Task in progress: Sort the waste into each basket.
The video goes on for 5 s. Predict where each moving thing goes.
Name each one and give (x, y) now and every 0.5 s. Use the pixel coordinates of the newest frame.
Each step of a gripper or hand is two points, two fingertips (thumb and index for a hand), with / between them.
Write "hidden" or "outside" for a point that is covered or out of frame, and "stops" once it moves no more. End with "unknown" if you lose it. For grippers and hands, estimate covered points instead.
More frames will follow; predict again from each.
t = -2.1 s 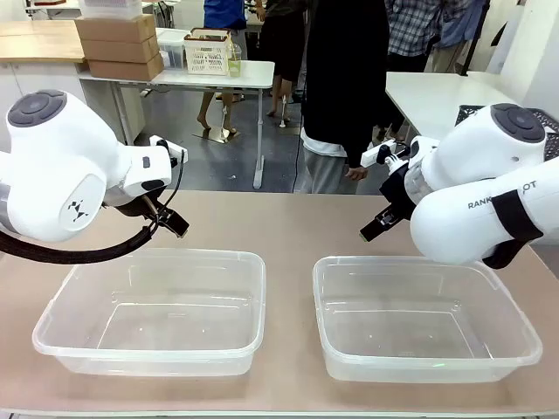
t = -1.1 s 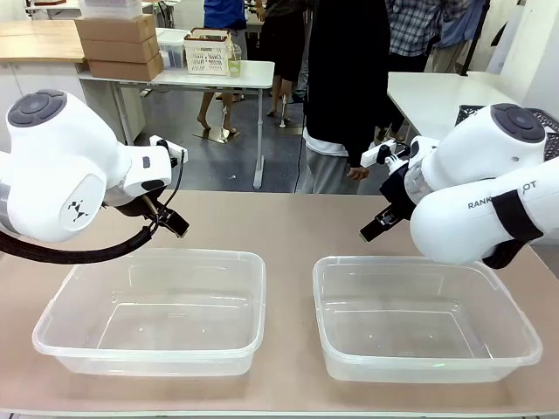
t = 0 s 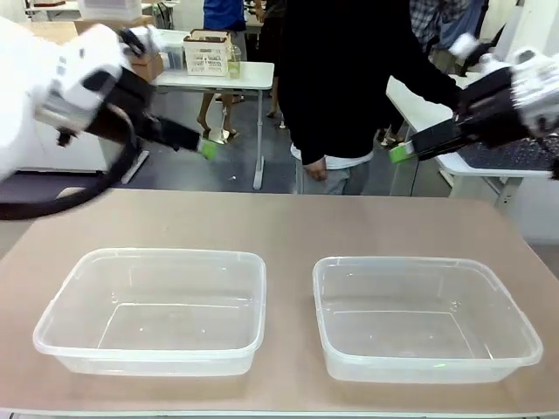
dark gray perforated basket: (515, 140) (493, 167) (470, 219) (473, 225) (472, 225) (470, 224) stops
crushed red can: hidden hidden (485, 231) (482, 237) (483, 233) (484, 223) hidden hidden hidden (466, 225) (476, 230)
crushed red cola can: hidden hidden (496, 241) (494, 245) (494, 245) hidden hidden (487, 248) (483, 246) (476, 242) (476, 242)
plastic bottle with pink label: hidden hidden (491, 251) (489, 256) (488, 255) (484, 252) (483, 251) (483, 251) (482, 249) stops
hand on the left: (326, 175)/(320, 180) (269, 184)/(264, 188) (283, 182)/(279, 186) (313, 193)/(306, 198) (363, 195)/(355, 201) (449, 210)/(441, 218) outside outside outside (465, 212)/(454, 218) (470, 212)/(463, 223)
hand on the right: outside (470, 134)/(486, 128) (476, 177)/(493, 175) (484, 180)/(502, 180) (481, 175)/(503, 189) (481, 198)/(499, 217) (487, 221)/(499, 232) outside outside outside (485, 216)/(495, 224)
robot's left gripper: (211, 155)/(182, 142) (78, 44)/(80, 85) (86, 49)/(88, 89) (115, 109)/(101, 134) (23, 248)/outside (27, 243)/outside (45, 235)/(1, 227) (49, 235)/(5, 227) (77, 252)/(34, 244) (88, 281)/(47, 274) (83, 286)/(73, 285)
robot's right gripper: (416, 155)/(392, 156) (501, 128)/(522, 83) (490, 134)/(508, 89) (457, 146)/(468, 103) (305, 250)/(269, 242) (306, 246)/(271, 237) (275, 306)/(216, 307) (284, 302)/(223, 303) (291, 317)/(234, 320) (281, 318)/(224, 317) (264, 325)/(250, 324)

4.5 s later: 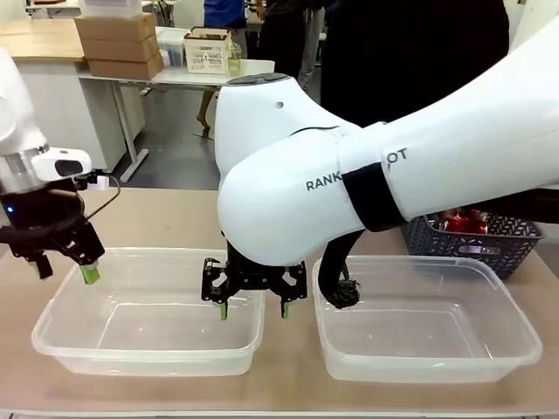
clear plastic bin: (153, 311) (153, 311) (151, 310) (148, 302) (145, 285) (159, 271) (182, 264) (245, 240) (283, 242) stops
crushed black can: hidden (477, 219) (482, 227) hidden hidden hidden hidden hidden hidden (463, 213) (419, 184)
crushed red can: (466, 225) (476, 230) (479, 235) (477, 232) (482, 219) (458, 225) (456, 224) (458, 227) (459, 225) (454, 230) (457, 230)
plastic bottle with pink label: (480, 247) (480, 247) (480, 247) (480, 234) (504, 224) (517, 228) (510, 223) (482, 219) (498, 221) (498, 219) (505, 222)
hand on the left: (465, 212)/(454, 218) (470, 212)/(463, 223) (488, 223)/(480, 233) (475, 220)/(466, 233) (484, 219)/(474, 232) (503, 223)/(493, 234) (501, 208)/(497, 225) (459, 208)/(449, 222) (498, 212)/(486, 225) (459, 206)/(451, 218) (417, 173)/(409, 192)
hand on the right: outside (485, 216)/(495, 224) outside (468, 204)/(477, 208) (456, 177)/(478, 201) (463, 182)/(481, 196) (466, 180)/(486, 196) (463, 182)/(477, 205) (472, 176)/(485, 190) (463, 188)/(478, 223) (459, 183)/(478, 204)
robot's left gripper: (88, 281)/(47, 274) (83, 286)/(73, 285) (86, 281)/(74, 280) (81, 276)/(78, 276) (60, 259)/(57, 259) (68, 250)/(65, 250) (82, 247)/(79, 247) (152, 215)/(149, 215) (191, 212)/(188, 212) stops
robot's right gripper: (281, 318)/(224, 317) (264, 325)/(250, 324) (257, 322)/(252, 322) (257, 321)/(253, 320) (268, 290)/(264, 290) (288, 272)/(284, 272) (294, 275)/(290, 275) (354, 251)/(350, 250) (388, 253)/(385, 253) stops

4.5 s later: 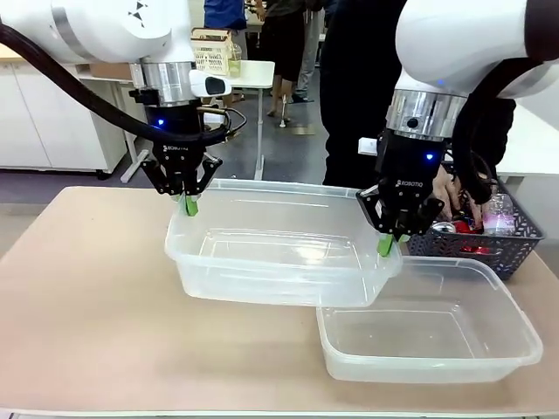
crushed black can: (463, 213) (419, 184) (376, 156) (307, 159) (295, 228) (292, 242) (280, 240) (278, 240) (278, 241) (270, 240) (270, 240)
crushed red can: (454, 230) (457, 230) (460, 230) (460, 230) hidden (315, 121) (332, 223) (333, 244) (335, 244) (348, 245) (348, 245)
crushed red cola can: (472, 242) (470, 241) (468, 240) (467, 240) (465, 239) (465, 238) (465, 222) (386, 146) (318, 215) (310, 243) (310, 243)
plastic bottle with pink label: (498, 219) (505, 222) (513, 225) stops
hand on the left: (459, 206)/(451, 218) (417, 173)/(409, 192) (374, 141)/(367, 167) (319, 140)/(291, 187) (365, 127)/(355, 155) (318, 131)/(325, 152) (324, 166)/(313, 179) (354, 137)/(348, 149) (323, 197)/(309, 208) (311, 163)/(305, 175) (296, 148)/(292, 165)
hand on the right: (463, 188)/(478, 223) (459, 183)/(478, 204) (454, 178)/(479, 185) (450, 221)/(476, 229) outside (442, 192)/(477, 208) (449, 214)/(480, 226) outside outside (463, 144)/(473, 152) outside

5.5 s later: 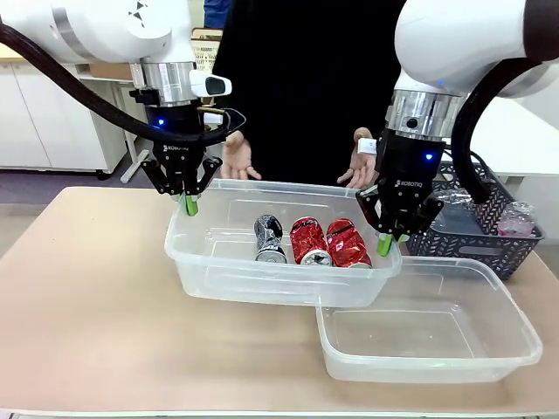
clear plastic bin: (283, 243) (276, 189) (276, 177) (276, 175) (274, 175) (275, 175) (278, 174) (279, 180) (278, 179) (278, 180) (274, 181)
crushed black can: (270, 240) (266, 191) (266, 179) (266, 178) (264, 178) (265, 178) (269, 177) (271, 182) stops
crushed red can: (348, 245) (338, 193) (336, 185) (335, 187) (333, 187) (334, 187) (336, 185) (335, 188) (334, 187) stops
crushed red cola can: (310, 243) (301, 191) (300, 181) (300, 181) (299, 181) (299, 181) (302, 180) (300, 184) (299, 183) stops
hand on the left: (236, 136)/(260, 177) (219, 135)/(243, 175) (217, 129)/(240, 175) (219, 123)/(240, 174) (218, 122)/(240, 173) (218, 122)/(242, 173) (222, 129)/(245, 173) (225, 130)/(254, 174) (222, 129)/(253, 171) (224, 130)/(254, 172) (222, 134)/(251, 172)
hand on the right: (362, 132)/(339, 182) (350, 138)/(333, 176) (343, 137)/(329, 175) (338, 135)/(326, 175) (336, 135)/(325, 175) (337, 135)/(325, 175) (338, 134)/(326, 175) (341, 139)/(327, 177) (341, 136)/(325, 176) stops
robot's left gripper: (191, 213)/(188, 213) (193, 164)/(190, 164) (195, 157)/(193, 157) (195, 151)/(193, 151) (195, 151)/(192, 151) (197, 151)/(191, 151) (219, 144)/(185, 143) (228, 126)/(191, 127) (228, 129)/(191, 128) (229, 126)/(192, 125) (222, 114)/(181, 113)
robot's right gripper: (388, 255)/(385, 254) (376, 185)/(372, 185) (363, 187)/(360, 187) (366, 180)/(363, 180) (365, 181)/(362, 180) (365, 180)/(362, 180) (371, 168)/(356, 167) (372, 153)/(338, 141) (372, 166)/(333, 152) (372, 153)/(332, 139) (398, 152)/(357, 137)

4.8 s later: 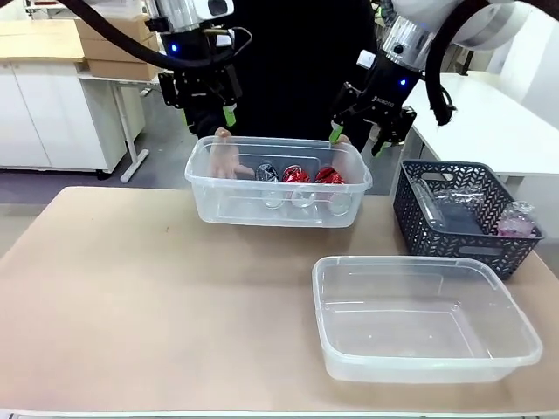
clear plastic bin: (278, 182) (267, 180) (248, 176) (162, 191) (84, 214) stops
clear plastic bin: (421, 319) (421, 319) (421, 319) (421, 319) (421, 319) (421, 319) (421, 319) (421, 319) (421, 319) (422, 320) (409, 315)
crushed black can: (270, 184) (262, 183) (251, 177) (180, 189) (110, 209) stops
crushed red can: (334, 189) (324, 188) (299, 186) (183, 214) (78, 251) (74, 256) stops
crushed red cola can: (299, 185) (292, 184) (275, 181) (184, 199) (101, 227) stops
plastic bottle with pink label: (514, 226) (514, 226) (514, 226) (514, 226) (514, 226) hidden hidden hidden hidden (470, 224) (471, 225)
clear plastic container: (430, 206) (430, 206) (430, 206) (430, 206) (430, 206) (430, 206) (430, 206) (430, 206) (430, 208) (434, 213) (439, 218)
hand on the left: (224, 131)/(254, 173) (220, 139)/(247, 172) (195, 131)/(215, 162) (152, 134)/(155, 167) (132, 154)/(121, 184) (147, 161)/(129, 184) (238, 113)/(229, 126) (427, 175)/(417, 182) (465, 199)/(456, 213) (468, 205)/(459, 225) (475, 212)/(465, 227)
hand on the right: (341, 137)/(325, 178) (331, 137)/(318, 177) (312, 140)/(309, 183) (300, 152)/(302, 184) (301, 160)/(302, 176) outside (407, 144)/(424, 155) outside outside (451, 167)/(468, 188) (448, 168)/(466, 182)
robot's left gripper: (229, 121)/(191, 121) (209, 159)/(164, 154) (223, 184)/(179, 177) (302, 254)/(252, 246) (306, 253)/(256, 246) (333, 278)/(288, 265) (339, 277)/(295, 263) (322, 282)/(310, 278) (318, 282)/(316, 282) (318, 281)/(314, 280) (304, 269)/(300, 268)
robot's right gripper: (373, 154)/(334, 140) (467, 178)/(420, 161) (475, 192)/(427, 178) (544, 243)/(503, 247) (536, 245)/(491, 248) (511, 274)/(469, 277) (519, 291)/(474, 297) (499, 310)/(486, 311) (494, 307)/(492, 307) (498, 306)/(496, 306) (507, 311)/(504, 311)

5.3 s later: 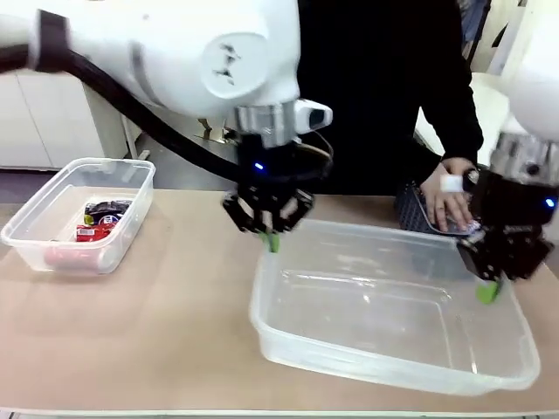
clear plastic bin: (391, 307) (300, 252) (289, 254) stops
plastic bottle with pink label: (468, 227) (459, 228) (461, 226) (462, 224) (466, 224) (470, 221) (469, 217) (420, 173) (346, 157) (302, 218) (292, 257)
clear plastic cup: hidden hidden hidden hidden (435, 173) (328, 132) (289, 192) (270, 249) (256, 253) (239, 255) (234, 260)
clear plastic container: (439, 218) (444, 224) (445, 224) (446, 223) (447, 223) (447, 223) (447, 223) (449, 223) (451, 222) (452, 221) hidden
hand on the left: (471, 216)/(464, 229) (464, 209)/(469, 224) (455, 203)/(454, 223) (455, 193)/(457, 218) (446, 174)/(442, 196) (337, 118)/(318, 154) (306, 167)/(272, 183) (329, 159)/(313, 181) (349, 145)/(335, 170) (338, 160)/(319, 183) (354, 120)/(353, 157)
hand on the right: (446, 169)/(465, 182) (456, 168)/(465, 192) (445, 174)/(461, 198) (451, 175)/(468, 189) (451, 169)/(476, 178) (454, 195)/(493, 208) (450, 203)/(489, 210) (410, 155)/(441, 168) (398, 146)/(421, 162) (439, 203)/(462, 215) outside
robot's left gripper: (276, 251)/(273, 251) (205, 206)/(202, 206) (197, 211)/(194, 211) stops
robot's right gripper: (493, 304)/(491, 304) (409, 248)/(406, 247) (392, 244)/(389, 244) stops

